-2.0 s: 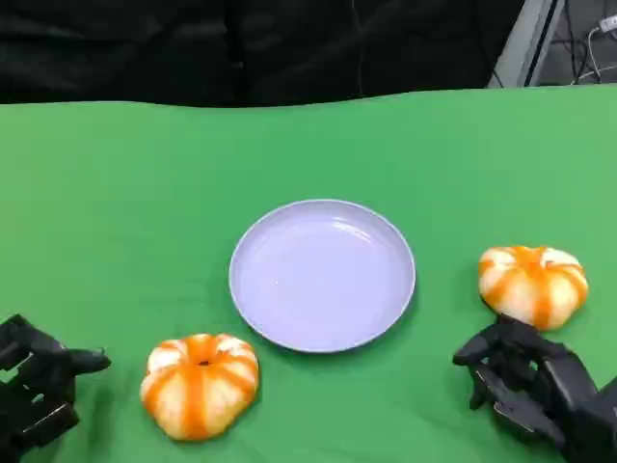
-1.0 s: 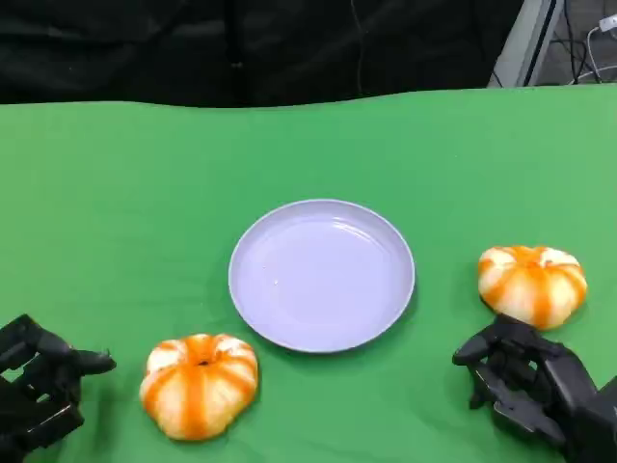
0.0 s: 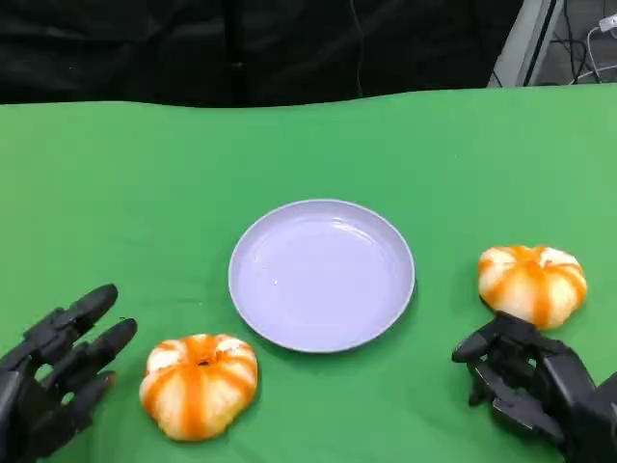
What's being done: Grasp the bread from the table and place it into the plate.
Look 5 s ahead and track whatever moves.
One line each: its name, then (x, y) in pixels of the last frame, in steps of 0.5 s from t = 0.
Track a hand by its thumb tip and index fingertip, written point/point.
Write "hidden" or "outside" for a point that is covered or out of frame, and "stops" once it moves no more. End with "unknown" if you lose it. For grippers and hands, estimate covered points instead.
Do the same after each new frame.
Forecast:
orange-striped bread roll: (200, 387) (200, 387) (201, 386) (203, 381) (203, 380) (202, 380) (199, 379) (189, 372) (178, 354) (174, 327) (198, 291)
left robot hand: (114, 374)/(116, 288) (166, 407)/(178, 308) (209, 444)/(224, 341) (224, 448)/(240, 347) (217, 437)/(242, 347) (210, 425)/(241, 350) (208, 416)/(236, 359) (205, 410)/(224, 357) (196, 396)/(212, 343) (191, 374)/(208, 319) (214, 342)/(234, 287)

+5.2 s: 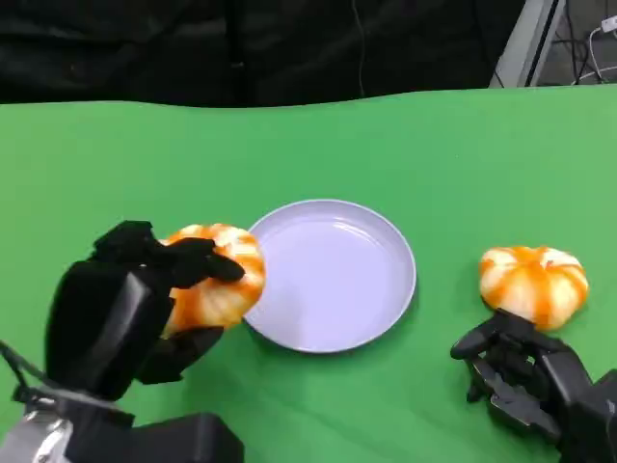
orange-striped bread roll: (208, 277) (256, 272) (297, 267) (312, 271) (316, 278) (319, 283) (319, 287) stops
left robot hand: (223, 329)/(244, 274) (269, 318)/(290, 269) (308, 308)/(328, 263) (314, 306)/(346, 269) (312, 308)/(355, 267) (315, 308)/(357, 252) (315, 294)/(345, 225) (315, 280)/(334, 199) (230, 310)/(251, 228) (145, 341)/(168, 257) (141, 340)/(128, 263)
right robot hand: (474, 362)/(450, 354) (468, 363)/(445, 355) (464, 364)/(441, 355) (462, 365)/(438, 356) (461, 365)/(437, 356) (460, 365)/(437, 356) (459, 366)/(436, 357) (459, 367)/(436, 358) (462, 366)/(438, 357) (464, 366)/(440, 357) (467, 366)/(443, 357)

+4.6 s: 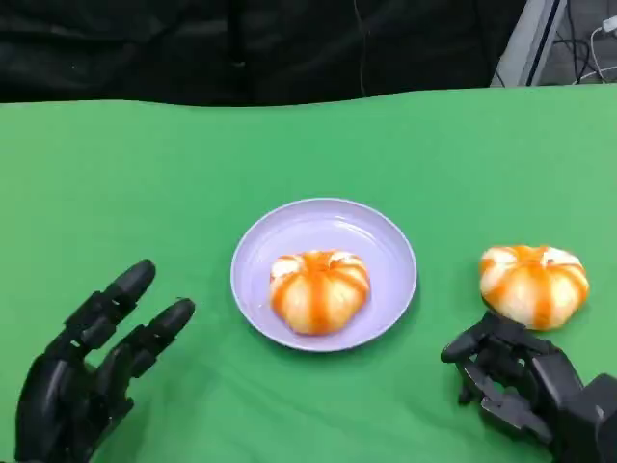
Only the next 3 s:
left robot hand: (128, 347)/(151, 263) (145, 339)/(122, 263) (136, 341)/(118, 267) (127, 338)/(121, 269) (121, 342)/(124, 294) (115, 347)/(126, 320) (112, 350)/(127, 335)

